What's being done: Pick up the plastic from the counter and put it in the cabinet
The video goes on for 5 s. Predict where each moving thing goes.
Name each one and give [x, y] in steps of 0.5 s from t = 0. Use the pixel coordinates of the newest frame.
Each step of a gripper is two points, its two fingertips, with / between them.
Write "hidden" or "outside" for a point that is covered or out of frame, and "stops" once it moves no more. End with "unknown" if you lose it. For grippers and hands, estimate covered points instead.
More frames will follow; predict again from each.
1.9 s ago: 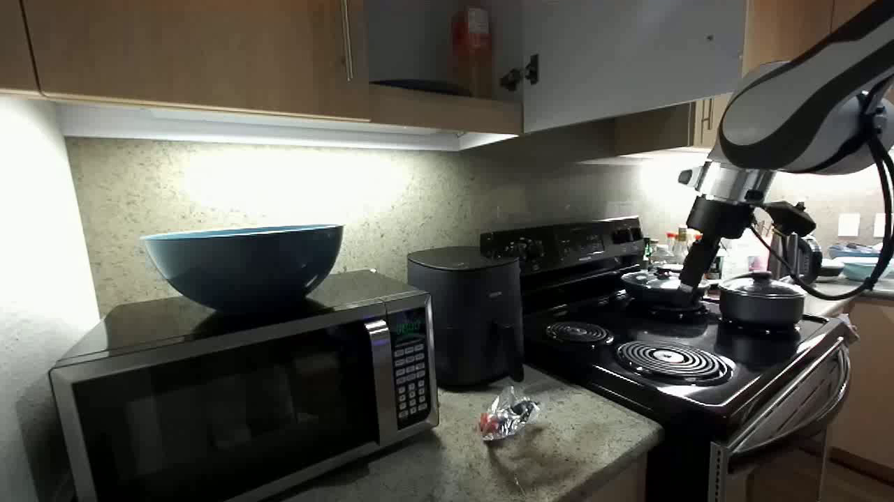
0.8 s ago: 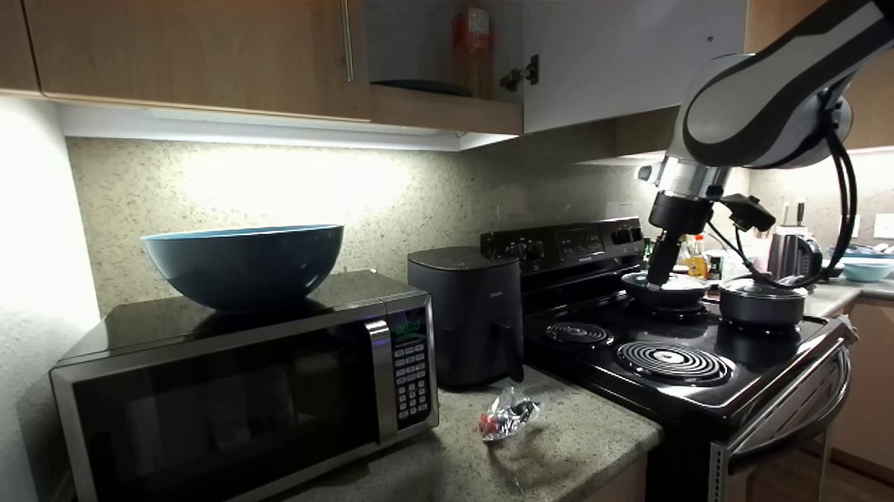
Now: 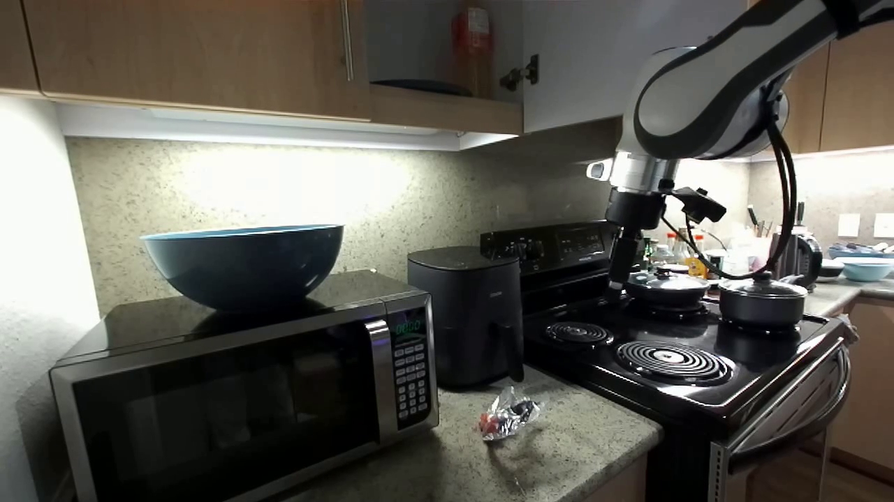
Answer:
crumpled shiny plastic wrapper: [508, 416] [508, 416] [508, 416] [508, 416] [508, 416] [508, 416] [508, 416] [508, 416] [506, 414] [504, 401] [510, 347]
gripper: [615, 282]/[611, 300] [608, 314]/[586, 332] [607, 315]/[581, 332] [587, 329]/[548, 347] [582, 336]/[541, 353] [569, 372]/[523, 387] [572, 378]/[525, 392] [571, 406]/[520, 415] [537, 409]/[501, 413] [524, 408]/[513, 410] [514, 363]/[513, 363]

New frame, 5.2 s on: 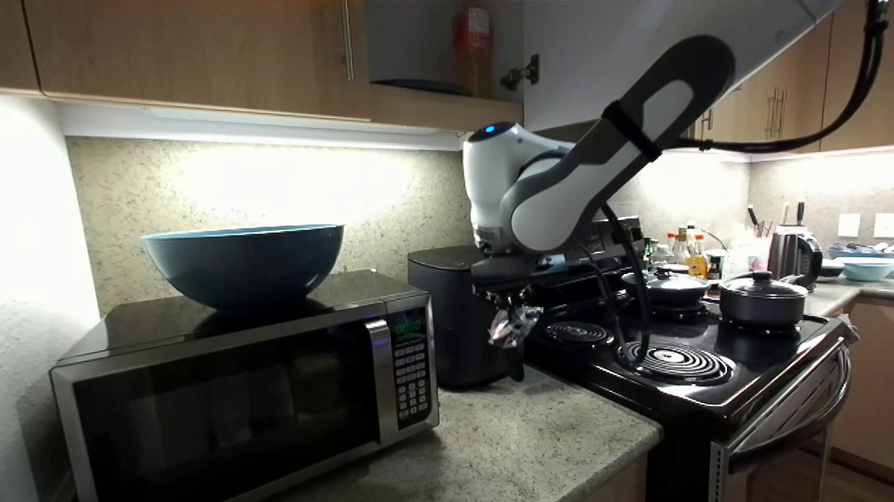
crumpled shiny plastic wrapper: [513, 325] [517, 233] [517, 238] [499, 165] [483, 100] [483, 79] [477, 31] [439, 56] [433, 63] [448, 64] [454, 64]
gripper: [514, 322]/[513, 322] [516, 225]/[515, 225] [516, 233]/[515, 233] [483, 151]/[482, 151] [478, 83]/[477, 83] [479, 57]/[479, 57] [477, 2]/[476, 2] [430, 38]/[429, 38] [436, 46]/[420, 44] [466, 28]/[431, 26] [486, 32]/[446, 31]

